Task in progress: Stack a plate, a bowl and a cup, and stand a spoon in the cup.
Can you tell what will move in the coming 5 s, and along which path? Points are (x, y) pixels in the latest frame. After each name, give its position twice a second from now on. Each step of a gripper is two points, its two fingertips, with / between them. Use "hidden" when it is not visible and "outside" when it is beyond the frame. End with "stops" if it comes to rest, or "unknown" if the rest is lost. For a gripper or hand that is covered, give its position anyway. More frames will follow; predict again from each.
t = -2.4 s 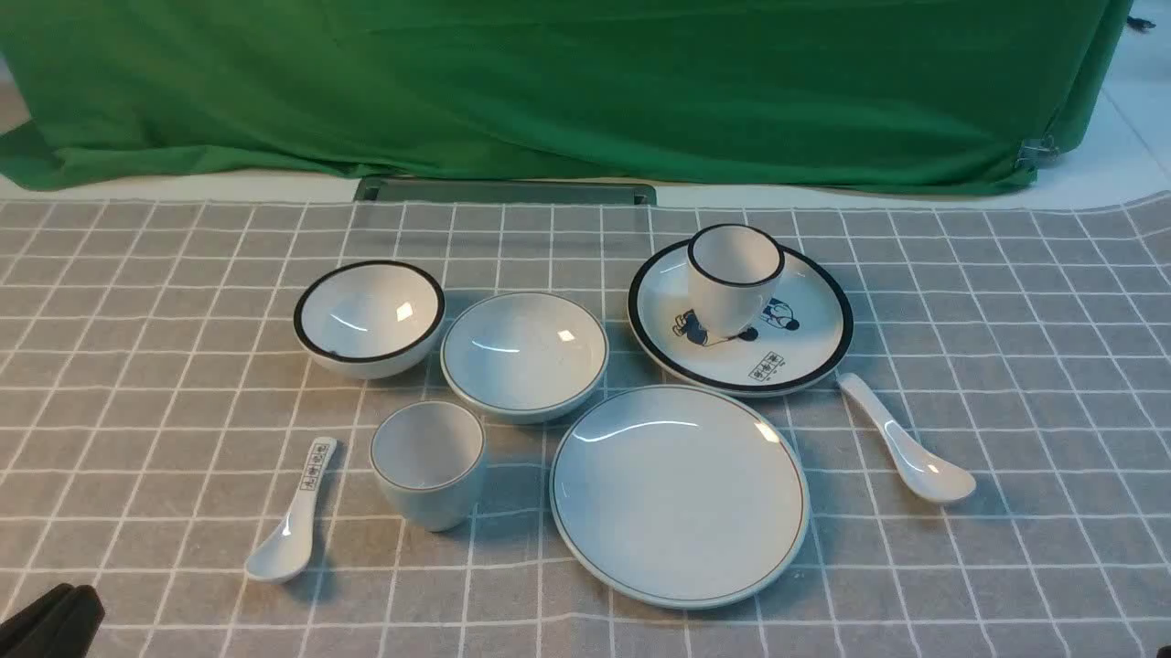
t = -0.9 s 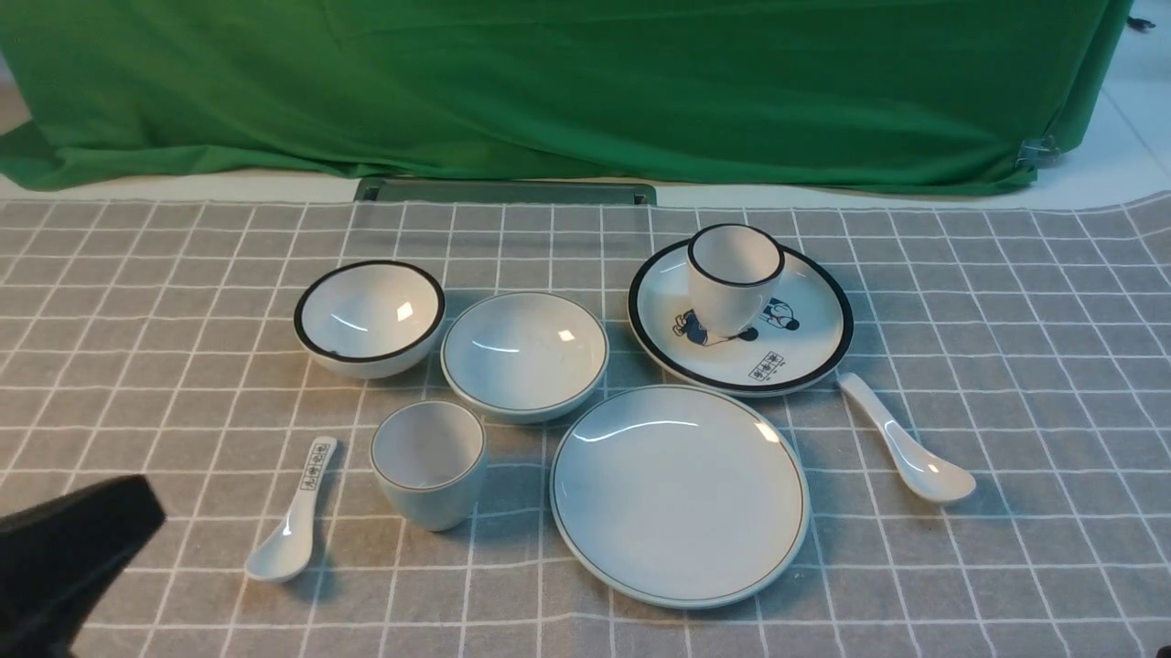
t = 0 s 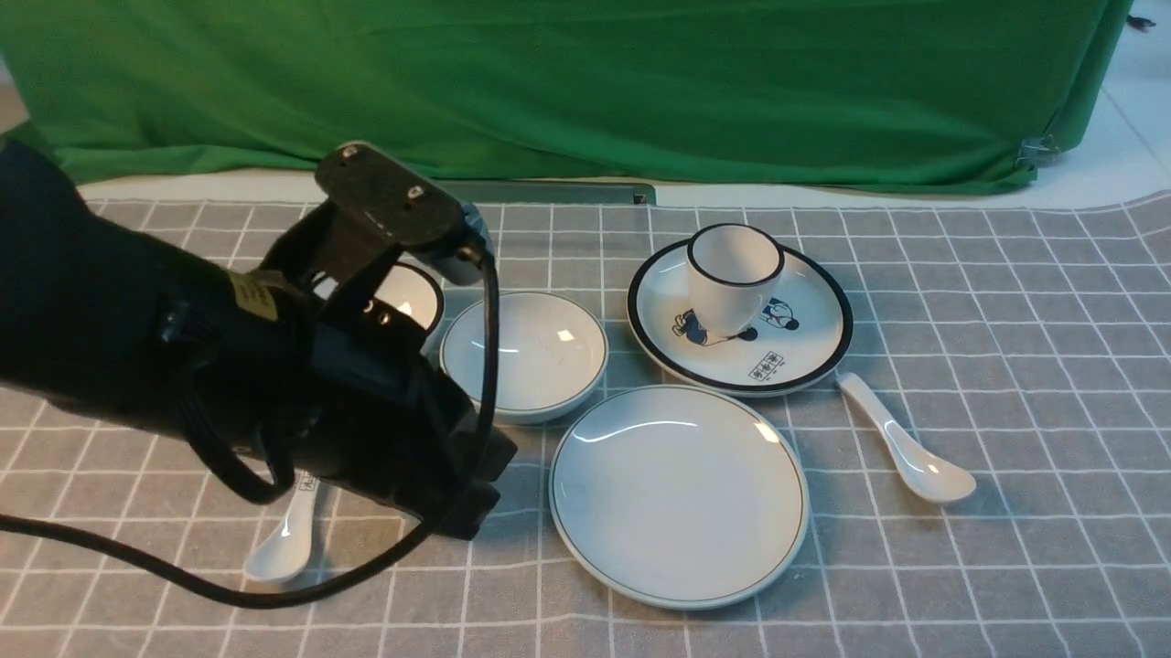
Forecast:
white bowl with thin rim line: (523, 356) (523, 356) (523, 356) (523, 353) (521, 344) (520, 334) (656, 434) (661, 453) (666, 472) stops
robot's left gripper: (481, 429)/(483, 431) (493, 429)/(495, 431) (585, 351)/(588, 354) (567, 347)/(597, 383) (572, 356)/(593, 383) (576, 343)/(579, 347) (721, 476)/(723, 480) (726, 488)/(727, 493) (725, 501)/(743, 551) (514, 406)/(531, 440) (421, 414)/(444, 466)

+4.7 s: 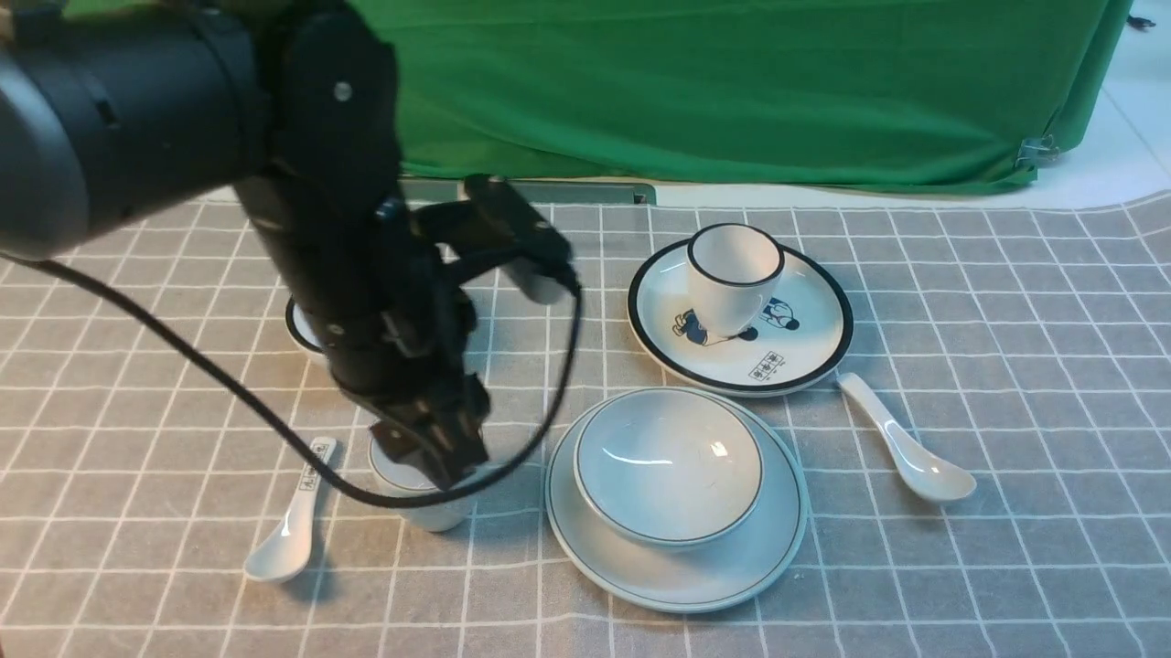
white cup with thin rim line: (428, 464) (428, 464) (541, 405) (636, 369) (661, 424) (673, 438) stops
plain white ceramic spoon: (911, 446) (911, 446) (911, 446) (911, 446) (911, 446) (911, 446) (911, 446) (911, 446) (911, 446) (943, 451) (995, 459)
robot's left gripper: (431, 413)/(450, 450) (429, 436)/(450, 487) (434, 491)/(436, 496) (684, 414)/(686, 419) (686, 457)/(688, 462) (677, 451)/(685, 484) (696, 249)/(730, 307) (472, 277)/(473, 278) (333, 318)/(334, 319) (343, 356)/(345, 358) (340, 391)/(341, 393)
robot's right gripper: outside outside outside outside outside outside (1019, 466)/(1079, 442) (870, 380)/(914, 361) (851, 415)/(891, 394) (852, 416)/(875, 404) (905, 387)/(925, 377)

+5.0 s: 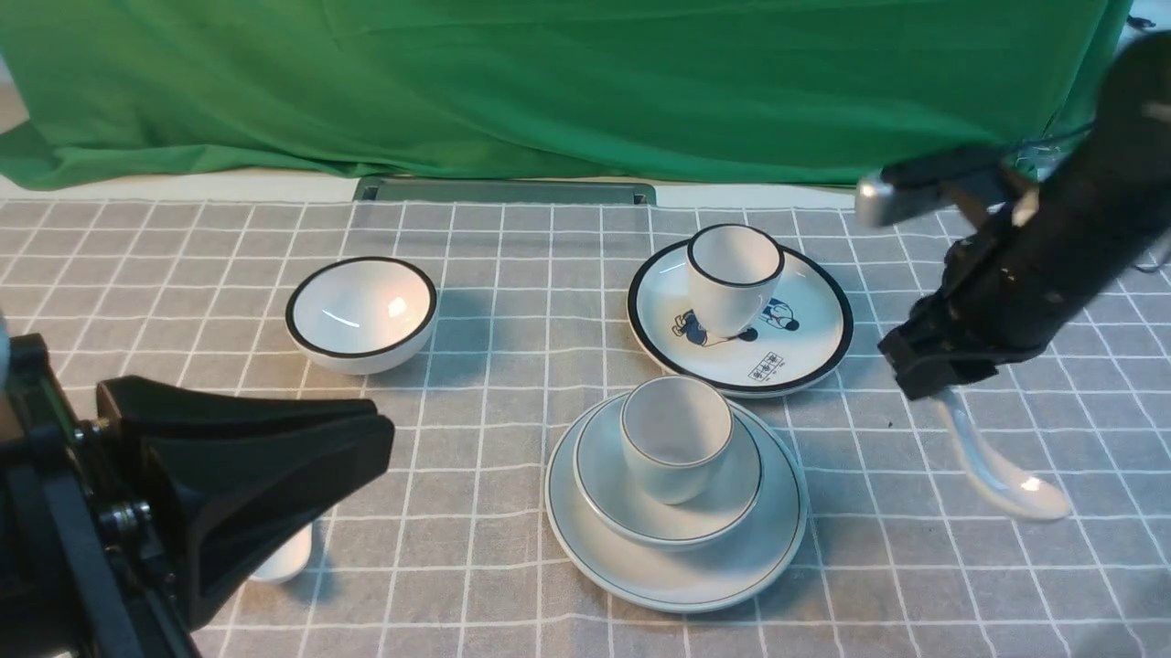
plain white ceramic spoon: (995, 459) (885, 431) (775, 403) (664, 375) (664, 381) stops
robot's left gripper: (340, 391)/(341, 393) (339, 390)/(341, 392) (339, 390)/(341, 392) (339, 390)/(341, 392) (242, 380)/(244, 383) (181, 523)/(183, 525) (278, 634)/(279, 636) (280, 637)/(281, 639) (280, 637)/(281, 640) (280, 638)/(282, 640) (258, 609)/(260, 612)
robot's right gripper: (905, 387)/(925, 377) (673, 220)/(703, 204) (656, 254)/(682, 243) (634, 324)/(662, 310) (650, 289)/(699, 262) (876, 532)/(891, 517) (960, 630)/(963, 626) (1113, 564)/(1116, 562) outside stops

